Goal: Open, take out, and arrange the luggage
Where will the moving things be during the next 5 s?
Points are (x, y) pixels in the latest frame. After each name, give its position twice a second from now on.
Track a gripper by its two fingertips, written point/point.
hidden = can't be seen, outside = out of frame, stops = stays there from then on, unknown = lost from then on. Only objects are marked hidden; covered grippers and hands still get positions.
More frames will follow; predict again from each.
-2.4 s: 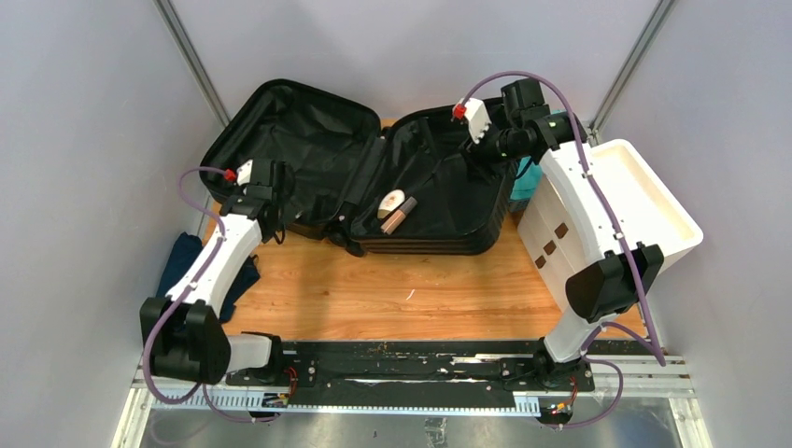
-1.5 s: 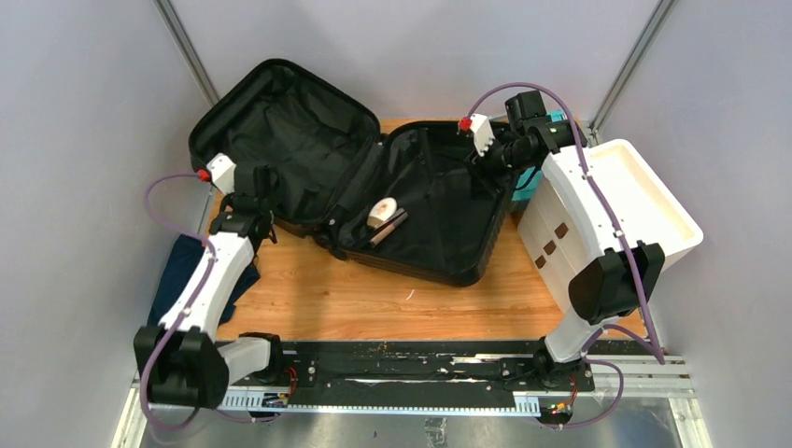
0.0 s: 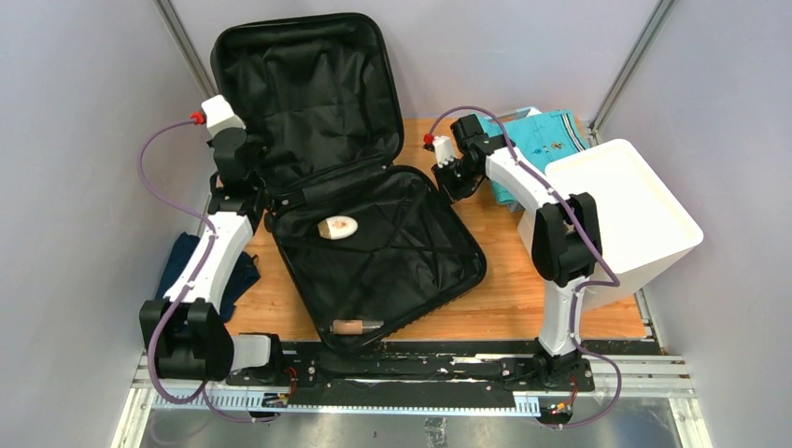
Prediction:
black suitcase: (343, 179) (344, 175) (341, 176) (331, 183) (316, 197) stops
white oval bottle with tan cap: (338, 228) (343, 222) (360, 219) (374, 220) (361, 224) (354, 218) stops
tan cosmetic bottle with clear cap: (356, 327) (383, 310) (411, 293) (428, 281) (410, 268) (380, 236) (369, 224) (368, 223) stops
navy blue garment: (204, 277) (202, 279) (198, 285) (194, 293) (195, 293) (198, 287) (195, 291) stops
robot's left gripper: (240, 131)/(241, 130) (244, 121)/(245, 121) (246, 113)/(246, 113) (227, 168)/(230, 166) (212, 176)/(231, 162) (284, 156)/(305, 153) (343, 191)/(361, 198) (351, 207)/(369, 219) (357, 209)/(371, 219) (361, 214)/(377, 225) (363, 224)/(368, 227)
robot's right gripper: (440, 205)/(440, 205) (437, 200)/(437, 200) (436, 193)/(436, 193) (430, 184)/(430, 183) (414, 190)/(414, 190) (412, 200)/(419, 191) (412, 199)/(420, 187) (434, 186)/(441, 175) (442, 187)/(449, 176) (451, 188)/(457, 177) (457, 193)/(463, 180)

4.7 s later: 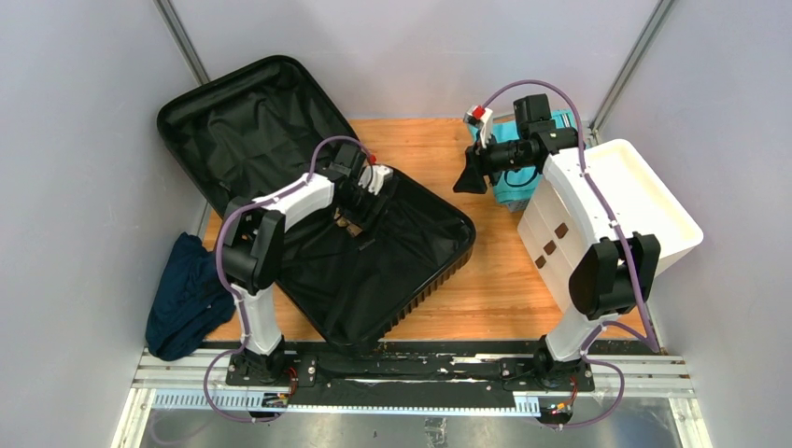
tan cosmetic bottle with clear cap: (365, 222) (363, 218) (355, 226) (355, 226) (355, 226) (355, 226) (355, 226) (354, 223) (352, 217) (350, 192) (342, 172)
robot's left gripper: (360, 221)/(375, 230) (362, 219)/(367, 222) (354, 227)/(360, 229) (355, 226)/(361, 228) (355, 227)/(361, 229) (354, 226)/(360, 229) (354, 226)/(361, 229) (354, 225)/(360, 227) (351, 219)/(358, 222) (347, 202)/(354, 203) (342, 178)/(349, 177)
robot's right gripper: (453, 189)/(460, 177) (464, 195)/(467, 178) (510, 245)/(497, 224) (548, 261)/(533, 249) (554, 256)/(541, 246) (551, 254)/(551, 254) (533, 251)/(533, 251) (508, 266)/(508, 266) (522, 280)/(510, 261) (498, 255)/(490, 232) (445, 205)/(444, 180)

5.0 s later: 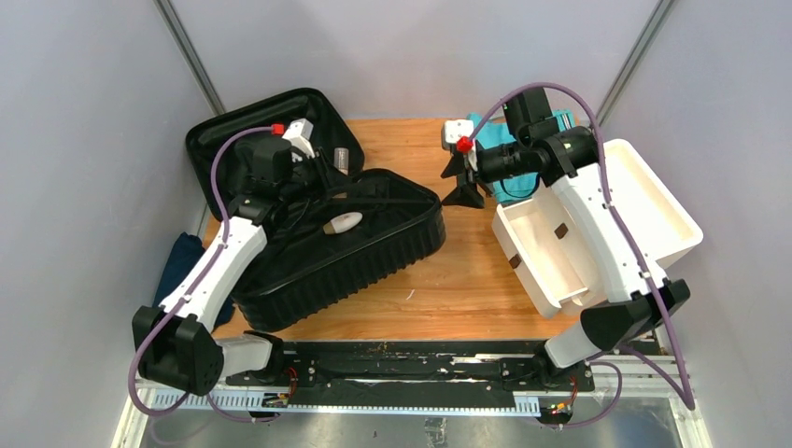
tan cosmetic bottle with clear cap: (342, 171) (345, 188) (349, 170) (353, 168) (354, 168) (357, 167) (410, 155) (496, 191) (533, 230) (539, 252) (538, 253)
robot's left gripper: (343, 179)/(349, 178) (347, 192)/(353, 190) (351, 171)/(356, 171) (356, 170)/(361, 170) (359, 170)/(363, 171) (346, 171)/(365, 174) (330, 172)/(356, 180) (323, 174)/(352, 179) stops
robot's right gripper: (442, 203)/(441, 178) (419, 183)/(422, 164) (367, 167)/(374, 162) (347, 162)/(357, 158) (342, 162)/(346, 161) (343, 162)/(347, 160) (389, 149)/(391, 143) (484, 187)/(489, 177) (517, 227)/(525, 218) (524, 243)/(532, 234) (514, 234)/(530, 215)

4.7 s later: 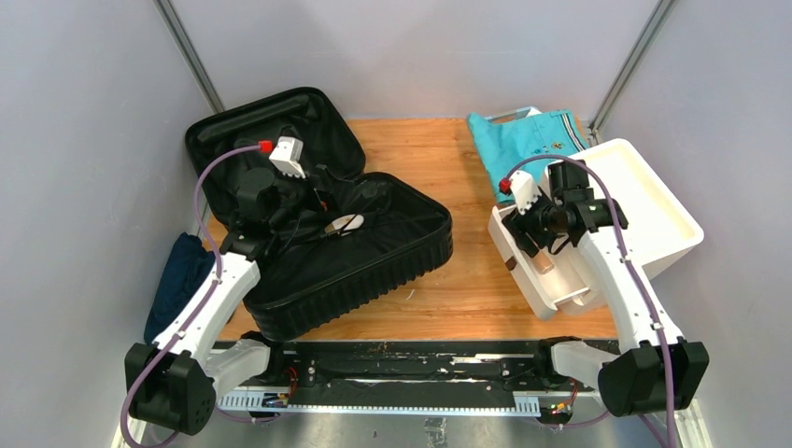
white drawer cabinet: (598, 228) (598, 228) (598, 228) (602, 226) (626, 216) (635, 215) stops
robot's right gripper: (519, 245)/(536, 227) (499, 234)/(508, 220) (486, 266)/(486, 264) (508, 264)/(508, 264) (534, 246)/(536, 242) (556, 241)/(560, 231) (563, 238)/(567, 223) (551, 265)/(542, 247) (551, 258)/(539, 243) (558, 258)/(547, 246) (556, 255)/(555, 253)

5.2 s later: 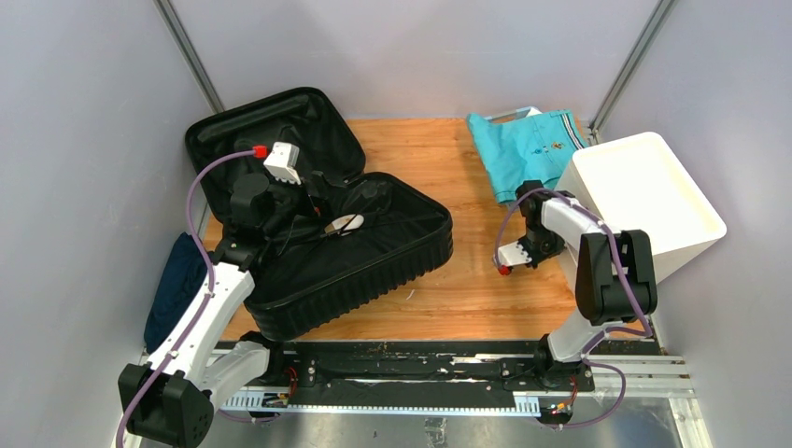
robot's left gripper: (312, 182)/(344, 187) (311, 181)/(343, 187) (310, 181)/(343, 187) (312, 176)/(344, 183) (313, 176)/(345, 183) (309, 177)/(342, 185) (303, 180)/(337, 189) (324, 191)/(350, 200) (343, 205)/(368, 218) (342, 213)/(365, 232) (342, 219)/(364, 238)
robot's right gripper: (556, 254)/(556, 254) (536, 256)/(536, 256) (517, 262)/(509, 244) (516, 238)/(517, 218) (462, 211)/(458, 179) (424, 254)/(413, 229) (440, 278)/(437, 274) (453, 289)/(451, 287) stops

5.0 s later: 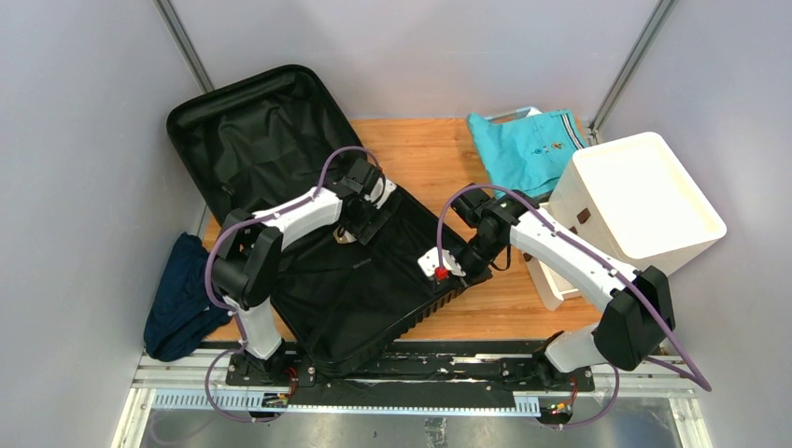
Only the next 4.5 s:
white oval bottle with tan cap: (351, 233) (351, 233) (351, 233) (351, 233) (351, 232) (351, 229) (352, 216) (350, 202) (352, 197) (355, 193)
robot's left gripper: (342, 220)/(364, 238) (353, 225)/(363, 231) (356, 217)/(357, 217) (348, 222)/(370, 236) (344, 228)/(363, 239) (346, 230)/(363, 238) (347, 212)/(366, 219) (341, 195)/(361, 200) (343, 191)/(362, 194) (348, 188)/(367, 192)
robot's right gripper: (457, 292)/(455, 289) (458, 290)/(456, 288) (458, 290)/(456, 286) (458, 290)/(455, 286) (458, 290)/(455, 286) (458, 290)/(453, 283) (444, 275)/(433, 250) (429, 261)/(419, 233) (423, 251)/(413, 223) (427, 263)/(408, 231)

